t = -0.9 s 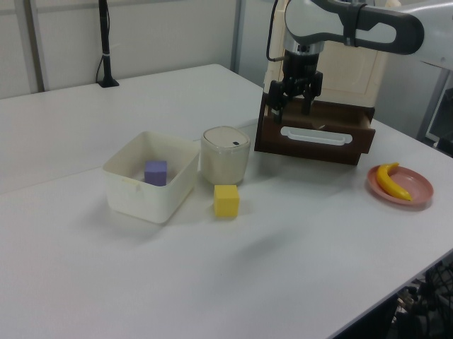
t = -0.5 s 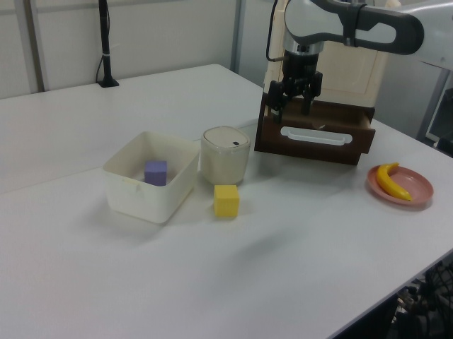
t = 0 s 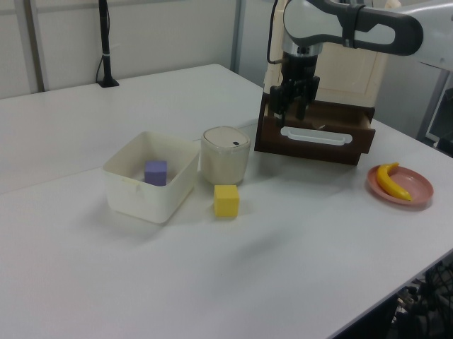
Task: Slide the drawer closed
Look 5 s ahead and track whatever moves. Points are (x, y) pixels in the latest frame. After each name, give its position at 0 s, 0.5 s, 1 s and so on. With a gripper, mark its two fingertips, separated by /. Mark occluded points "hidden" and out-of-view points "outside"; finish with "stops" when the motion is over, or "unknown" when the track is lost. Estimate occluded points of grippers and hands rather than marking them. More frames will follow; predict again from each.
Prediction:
dark brown drawer with white handle: (317, 127) (317, 127) (317, 127) (317, 127) (317, 127) (317, 124) (317, 116) (316, 112) stops
gripper: (299, 118)/(280, 126) (289, 125)/(289, 125) (293, 127)/(293, 127) (310, 134)/(310, 134) (311, 150)/(311, 150) (314, 147)/(314, 147) (314, 132)/(314, 132) (312, 130)/(312, 130) (311, 128)/(311, 128) (293, 129)/(293, 129) (270, 132)/(268, 132)

